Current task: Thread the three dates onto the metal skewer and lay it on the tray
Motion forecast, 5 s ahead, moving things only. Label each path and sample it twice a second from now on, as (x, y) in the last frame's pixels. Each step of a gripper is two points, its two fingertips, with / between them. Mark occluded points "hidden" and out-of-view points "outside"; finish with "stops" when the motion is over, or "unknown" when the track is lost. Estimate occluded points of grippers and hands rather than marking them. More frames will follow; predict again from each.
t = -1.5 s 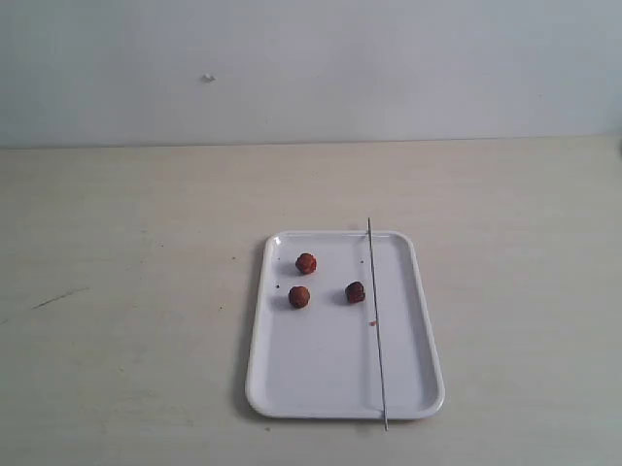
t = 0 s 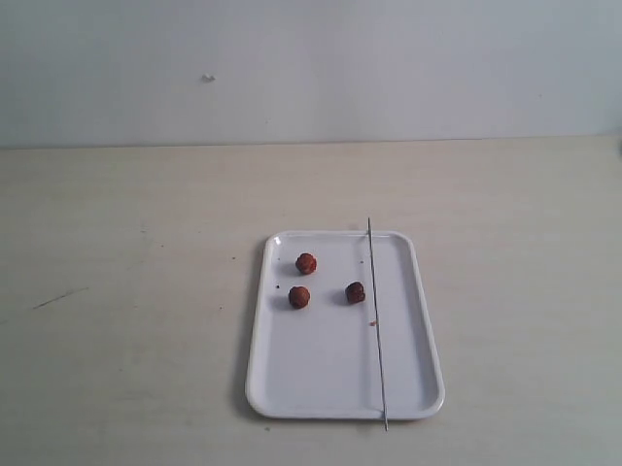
thin metal skewer: (377, 323) (377, 323) (377, 323) (377, 323) (377, 323) (392, 306) (484, 211) (600, 125) (596, 203) (585, 218) (571, 238)
robot's left gripper: outside outside outside outside outside outside outside outside outside outside (193, 195)/(200, 202)
robot's right gripper: outside (446, 316)/(446, 316) (372, 327)/(379, 327) (351, 337)/(389, 336) (357, 351)/(391, 351) (385, 341)/(387, 341) (497, 233)/(500, 232) outside outside outside (616, 294)/(619, 293)

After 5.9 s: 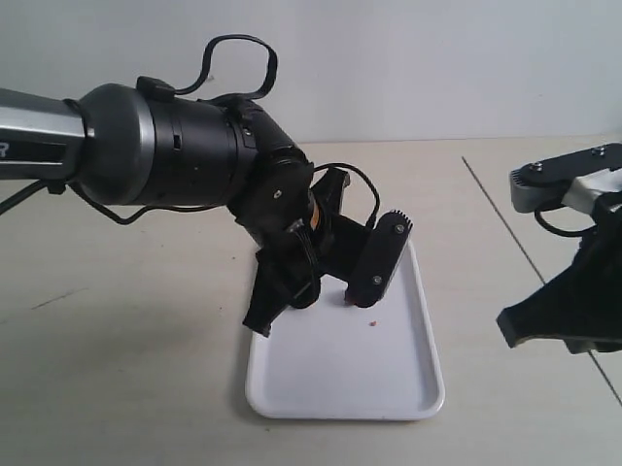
thin metal skewer: (544, 283) (505, 263) (569, 227) (563, 262) (562, 262) (562, 261) (562, 261) (562, 260) (561, 258) (561, 257) (502, 254)
dark red date: (355, 292) (355, 292) (355, 292) (355, 292) (355, 292) (357, 292) (360, 292) (362, 292) (362, 292) (363, 280) hidden
robot's left gripper: (329, 260)/(310, 295) (341, 228)/(320, 261) (355, 254)/(334, 282) (367, 267)/(339, 301) (371, 271)/(343, 305) (373, 277)/(346, 310) (370, 280)/(351, 305) (370, 281)/(352, 304) (369, 281)/(352, 304) (366, 279)/(356, 298) (358, 149)/(367, 164)
robot's right gripper: (564, 346)/(566, 345) (508, 292)/(511, 292) (566, 249)/(568, 249) (558, 275)/(560, 275) (558, 275)/(560, 275) (557, 274)/(559, 274) (557, 273)/(559, 272) (557, 273)/(559, 272) (556, 270)/(558, 270) (555, 269)/(557, 269) (522, 269)/(524, 268)

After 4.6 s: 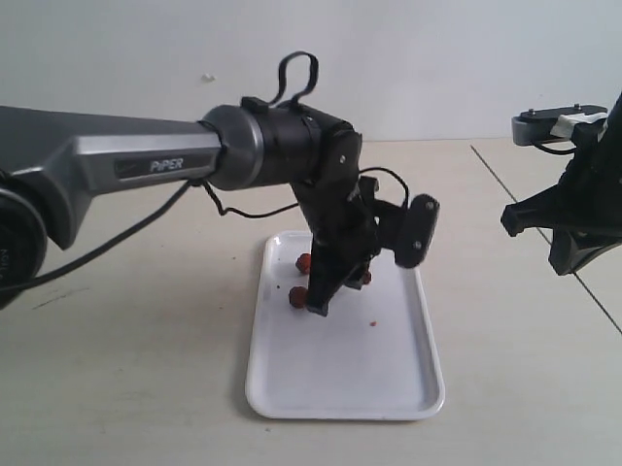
thin metal skewer: (561, 257) (487, 253) (413, 249) (396, 246) (392, 243) (392, 243) (389, 230) (383, 190) (371, 122) (376, 114) (383, 132)
robot's left gripper: (364, 266)/(356, 286) (355, 120)/(366, 128) (335, 54)/(347, 40) (334, 88)/(344, 71) (333, 101)/(344, 88) (341, 105)/(352, 92) (350, 108)/(361, 96) (358, 111)/(369, 100) (376, 119)/(387, 109) (373, 122)/(393, 106) (371, 123)/(396, 104)
robot's right gripper: (555, 269)/(557, 269) (501, 270)/(503, 270) (404, 281)/(405, 282) (390, 291)/(391, 291) (389, 280)/(390, 280) (389, 280)/(390, 280) (388, 276)/(389, 276) (380, 225)/(381, 225) (366, 166)/(368, 166) (367, 149)/(369, 149) (370, 165)/(372, 166)

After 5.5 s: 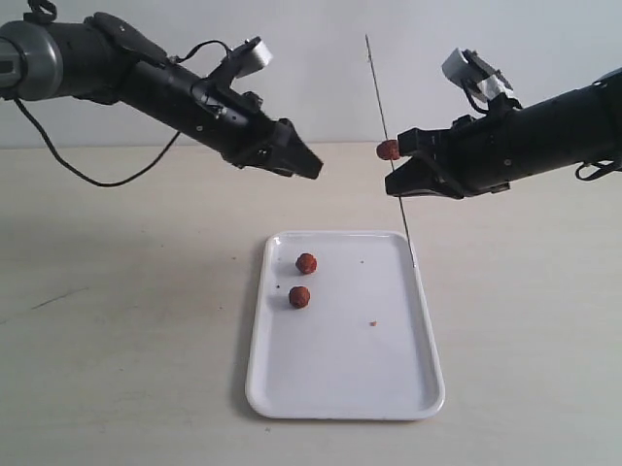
thin metal skewer: (390, 150) (395, 176) (399, 186) stops
dark red date: (389, 149) (393, 174) (395, 184) stops
robot's left gripper: (298, 170)/(323, 174) (261, 196)/(268, 232) (302, 222)/(279, 261) (318, 233)/(296, 272) (325, 239)/(302, 277) (327, 241)/(304, 279) (327, 241)/(305, 279) (326, 250)/(303, 288) (321, 260)/(309, 279) stops
robot's right gripper: (388, 186)/(389, 187) (400, 212)/(401, 212) (406, 222)/(407, 222) stops

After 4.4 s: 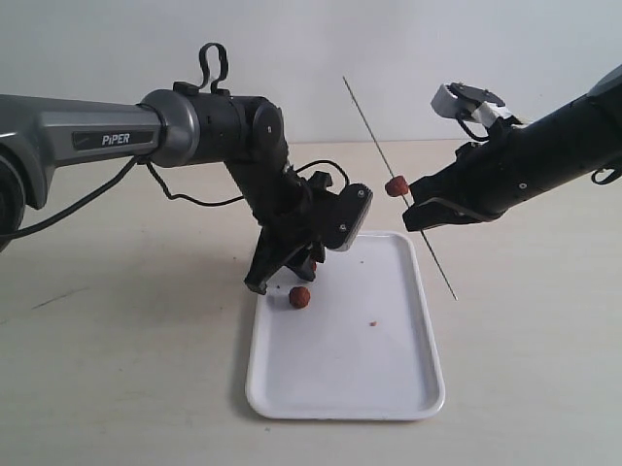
thin metal skewer: (399, 188) (399, 188) (402, 193) (416, 199) (410, 229) (385, 232) (376, 227) (375, 216) (374, 188) (373, 162) (374, 144)
dark red date: (397, 186) (397, 186) (399, 191) (413, 195) (407, 223) (380, 227) (371, 222) (372, 213) (372, 188) (371, 164) (372, 149)
reddish-brown date: (307, 264) (308, 265) hidden hidden (330, 73) (328, 88) (321, 89) (326, 97) (349, 108) (366, 119) (374, 129)
robot's left gripper: (321, 260)/(309, 279) (320, 261)/(310, 280) (338, 228)/(332, 249) (350, 142)/(360, 154) (330, 71)/(342, 60) (327, 87)/(337, 72) (321, 87)/(331, 72) (324, 93)/(334, 78) (345, 97)/(355, 82) (371, 123)/(383, 111) (373, 126)/(385, 115)
robot's right gripper: (407, 223)/(408, 223) (407, 223)/(408, 223) (409, 226)/(410, 226) (427, 230)/(428, 230) (423, 264)/(424, 264) (389, 265)/(390, 265) (378, 262)/(379, 263) (378, 255)/(379, 255) (374, 225)/(376, 225) (371, 194)/(372, 194) (371, 184)/(372, 184)

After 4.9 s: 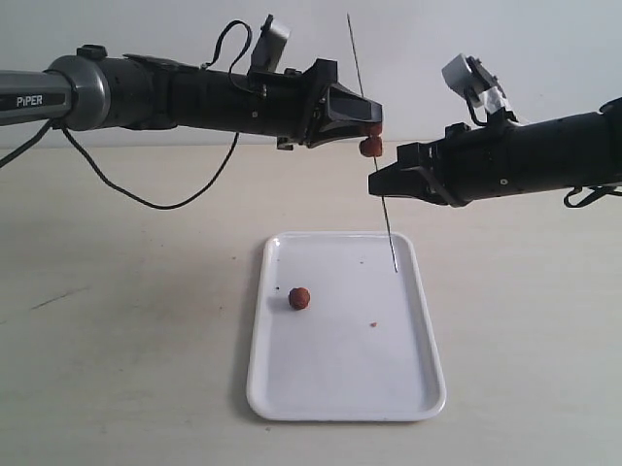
thin metal skewer: (372, 143) (381, 149) (386, 157) (389, 166) (392, 175) (396, 184) stops
dark red date: (370, 147) (381, 157) (387, 168) (390, 178) (393, 186) (397, 194) (398, 195) stops
reddish-brown date: (372, 127) (380, 136) (383, 146) (384, 155) (387, 164) (390, 173) (390, 173) stops
robot's left gripper: (373, 126)/(385, 115) (365, 134)/(393, 110) (350, 167)/(371, 181) (276, 217)/(272, 258) (296, 251)/(250, 287) (299, 257)/(256, 286) (323, 260)/(275, 282) (312, 279)/(265, 289) (325, 285)/(281, 296) (318, 295)/(282, 304) (333, 303)/(296, 310)
robot's right gripper: (371, 184)/(372, 184) (372, 184)/(373, 184) (387, 199)/(388, 199) (398, 220)/(399, 220) (398, 222)/(399, 223) (399, 222)/(400, 222) (400, 222)/(401, 222) (403, 221)/(404, 221) stops

